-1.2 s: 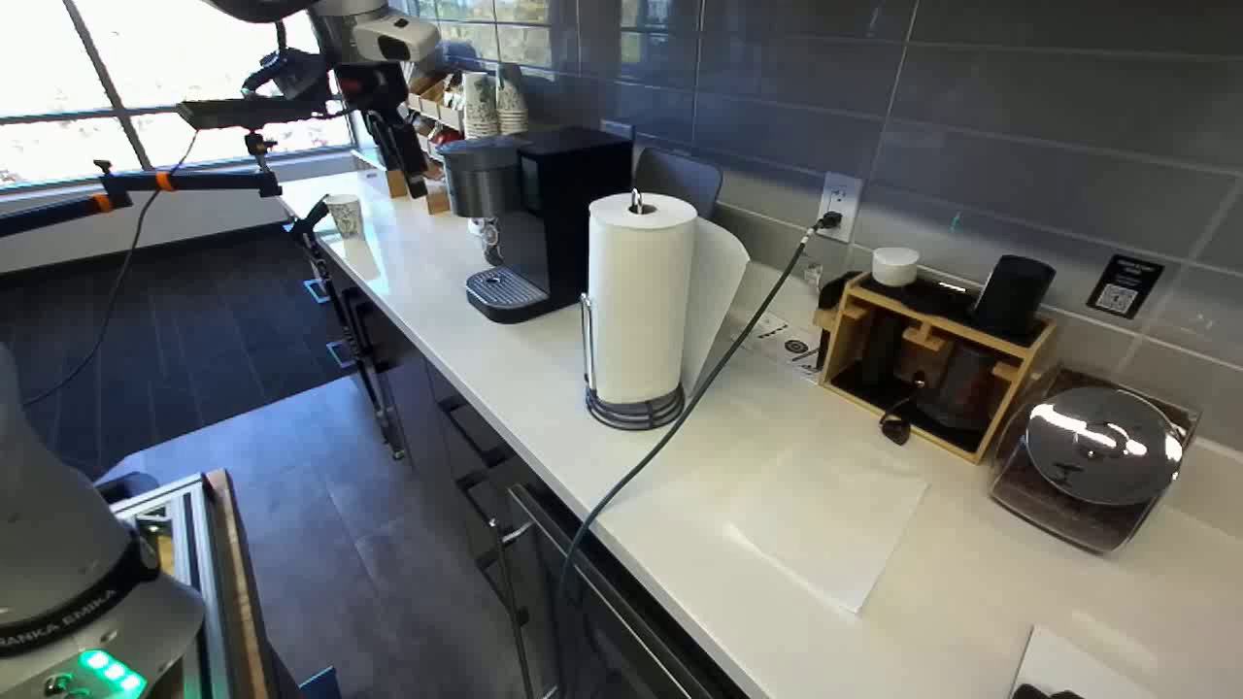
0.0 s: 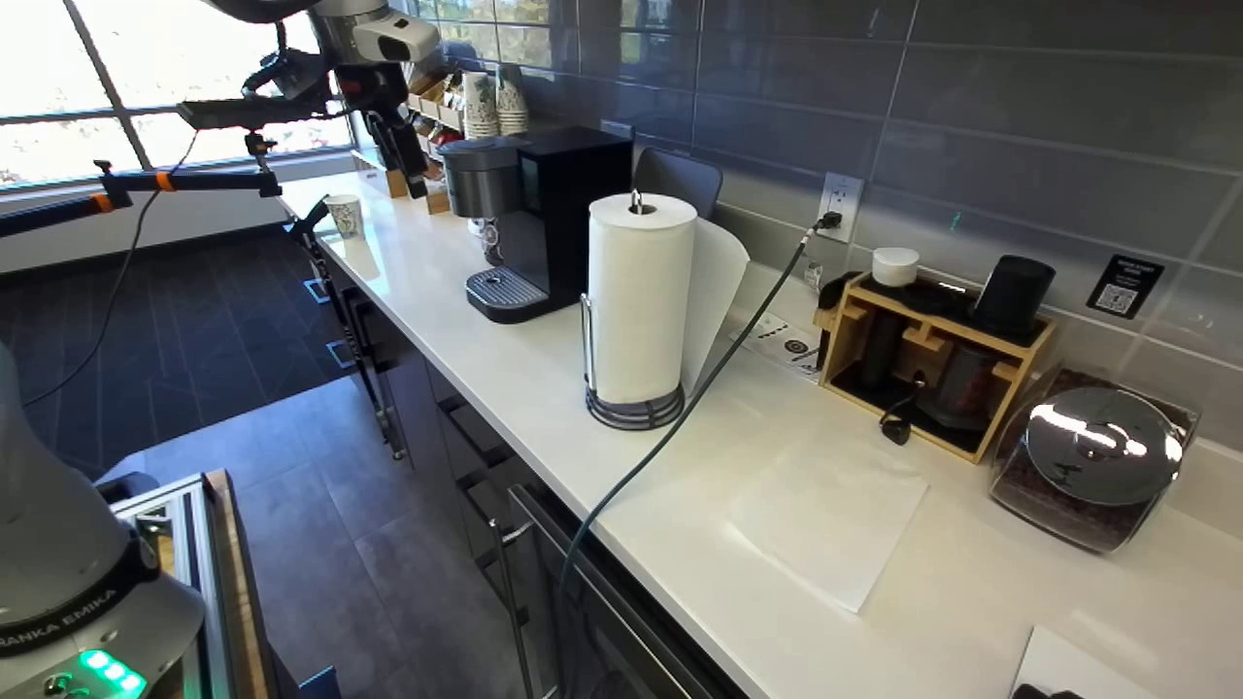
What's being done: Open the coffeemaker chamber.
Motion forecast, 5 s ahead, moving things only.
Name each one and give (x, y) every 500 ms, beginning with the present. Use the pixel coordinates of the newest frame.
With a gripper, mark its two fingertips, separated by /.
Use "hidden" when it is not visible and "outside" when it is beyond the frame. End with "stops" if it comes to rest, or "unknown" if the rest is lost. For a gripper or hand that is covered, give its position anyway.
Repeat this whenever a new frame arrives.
gripper: (422, 197)/(398, 172) (416, 189)/(385, 169) (392, 158)/(344, 153) (426, 128)/(374, 142) (392, 146)/(338, 162) (393, 127)/(342, 148) (381, 122)/(344, 157) (393, 124)/(371, 169) (416, 104)/(406, 155) (421, 97)/(412, 149) (421, 98)/(417, 151)

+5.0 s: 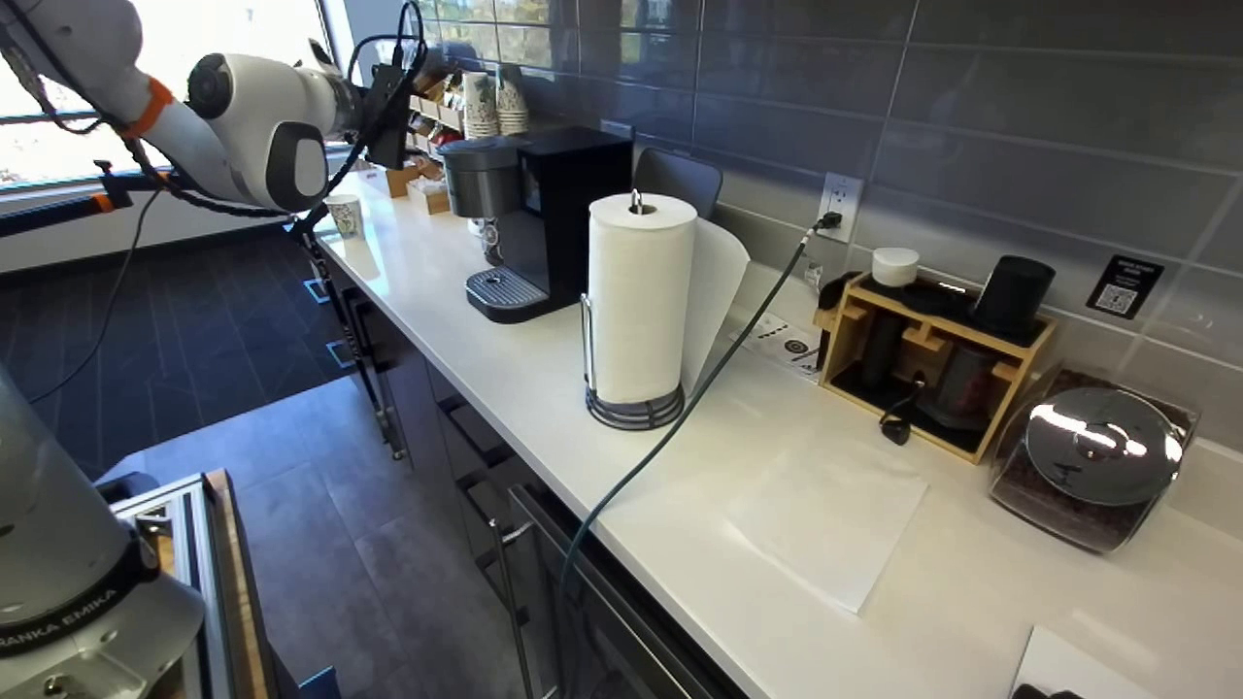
coffeemaker lid with handle: (484, 148) (484, 148) (484, 148) (484, 148) (484, 148) (484, 148) (484, 148) (484, 148) (484, 145) (497, 126) (504, 118)
gripper: (421, 98)/(417, 151) (406, 105)/(405, 157) (406, 118)/(408, 169) (407, 117)/(409, 168) (416, 111)/(417, 163) (419, 107)/(421, 158) (424, 99)/(430, 150) (433, 106)/(439, 156) (430, 97)/(438, 147) (425, 45)/(439, 99) (437, 20)/(454, 75)

